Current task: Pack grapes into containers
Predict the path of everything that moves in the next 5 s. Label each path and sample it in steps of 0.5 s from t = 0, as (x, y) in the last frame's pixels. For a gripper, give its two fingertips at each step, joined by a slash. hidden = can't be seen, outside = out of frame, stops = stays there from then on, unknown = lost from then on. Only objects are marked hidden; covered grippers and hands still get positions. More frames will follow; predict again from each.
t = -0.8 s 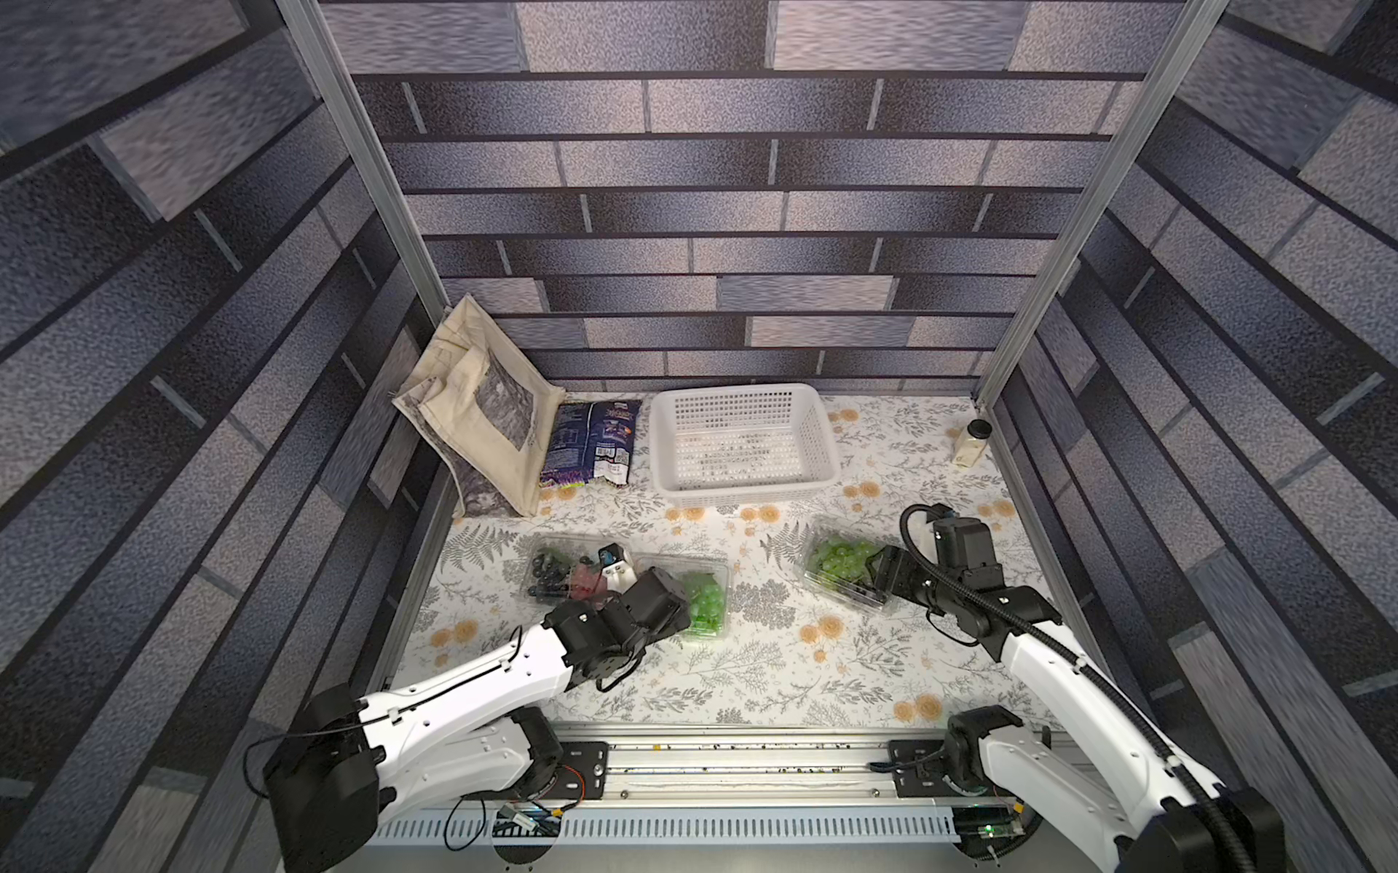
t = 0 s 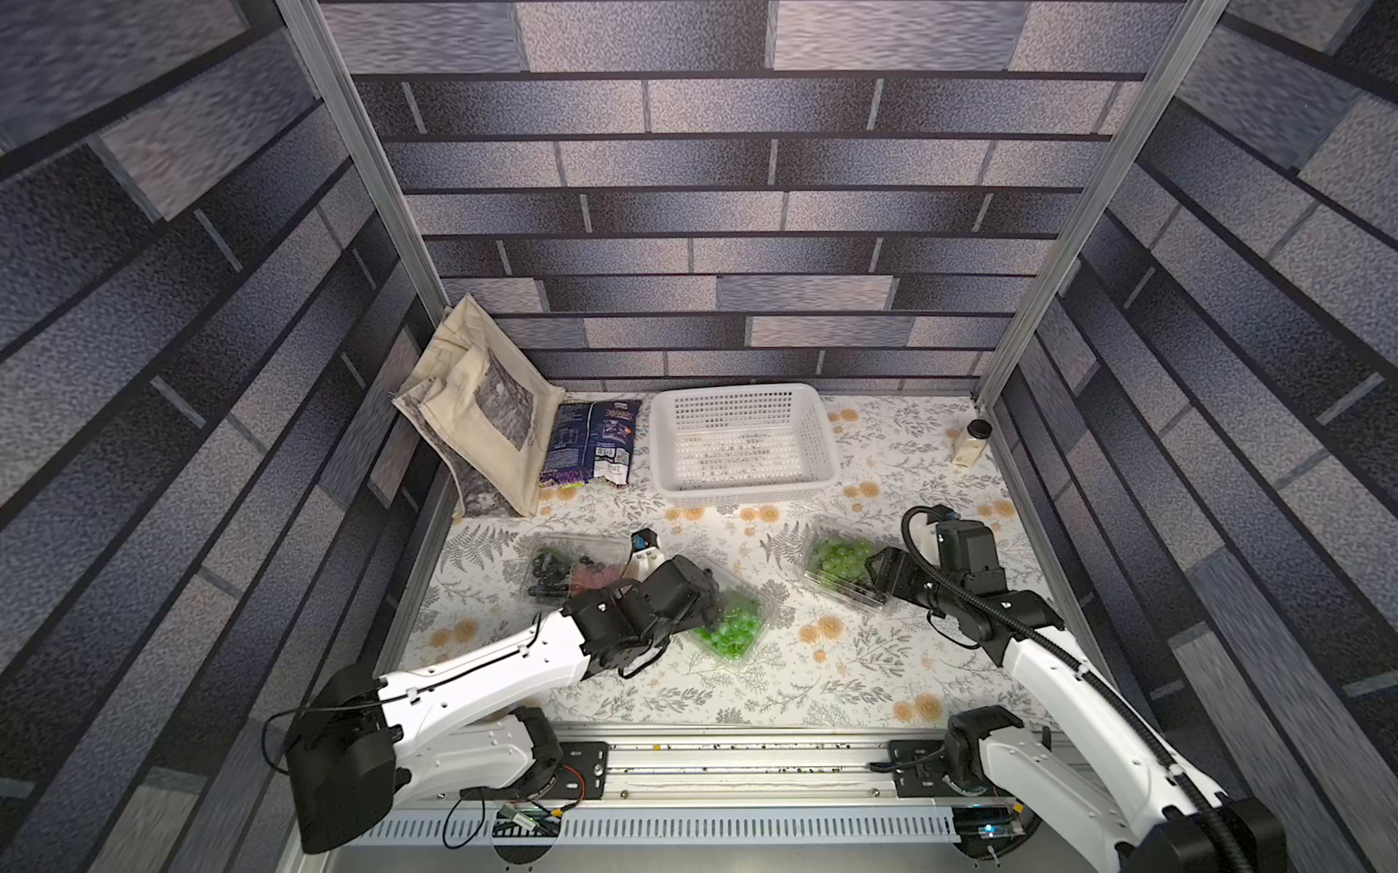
clear container of bright green and dark grapes: (714, 611) (723, 609) (749, 591) stops
clear container of red and black grapes: (572, 574) (572, 574) (572, 574) (572, 574) (572, 574) (574, 573) (581, 571) (611, 563) (653, 554) stops
robot's left gripper: (662, 606)/(712, 591) (681, 635)/(728, 625) (711, 621)/(758, 610) (714, 608)/(762, 597) (538, 611)/(588, 572) (489, 629)/(537, 580) (505, 603)/(544, 556) (555, 576)/(597, 540) (590, 567)/(636, 537) (521, 550)/(574, 524) (512, 526)/(566, 508)
robot's right gripper: (869, 562)/(904, 575) (867, 563)/(901, 576) (864, 564)/(898, 577) (861, 563)/(895, 576) (857, 560)/(890, 573) (845, 551)/(876, 564) (842, 546)/(872, 558) (843, 546)/(873, 559) (845, 546)/(880, 559) (868, 528)/(918, 538) (895, 506)/(951, 511)

